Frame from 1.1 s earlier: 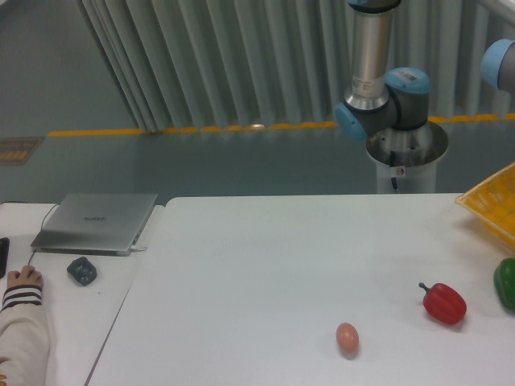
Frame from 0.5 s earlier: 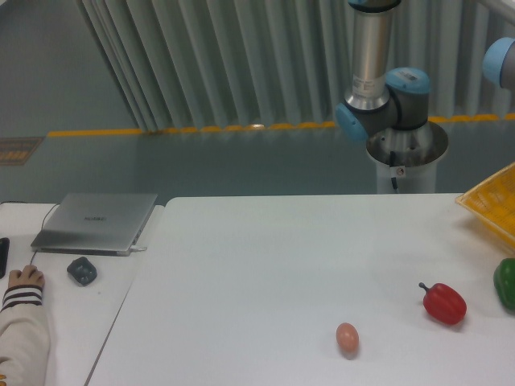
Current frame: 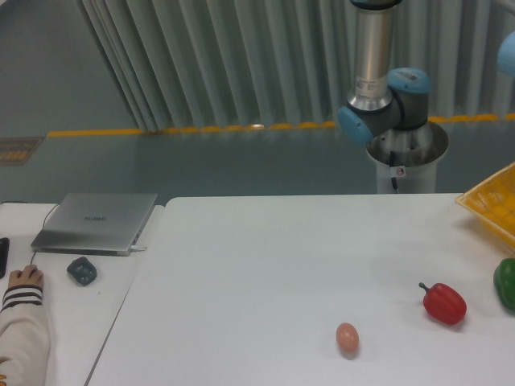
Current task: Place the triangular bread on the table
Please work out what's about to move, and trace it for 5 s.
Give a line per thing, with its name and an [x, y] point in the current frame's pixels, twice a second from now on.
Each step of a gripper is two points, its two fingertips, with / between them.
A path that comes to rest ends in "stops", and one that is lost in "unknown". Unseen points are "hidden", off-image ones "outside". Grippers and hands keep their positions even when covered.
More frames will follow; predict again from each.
gripper: outside outside outside outside outside outside outside outside outside [470, 249]/[464, 245] [485, 253]/[445, 229]

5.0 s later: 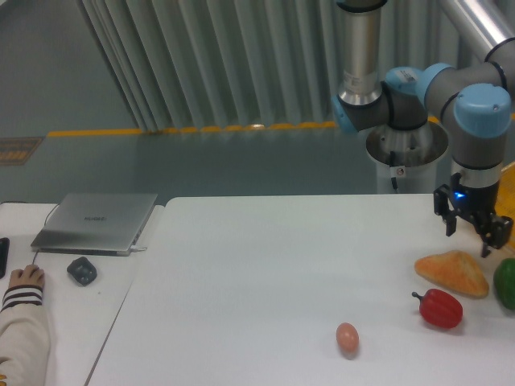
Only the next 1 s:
gripper: [485, 253]/[445, 229] outside outside

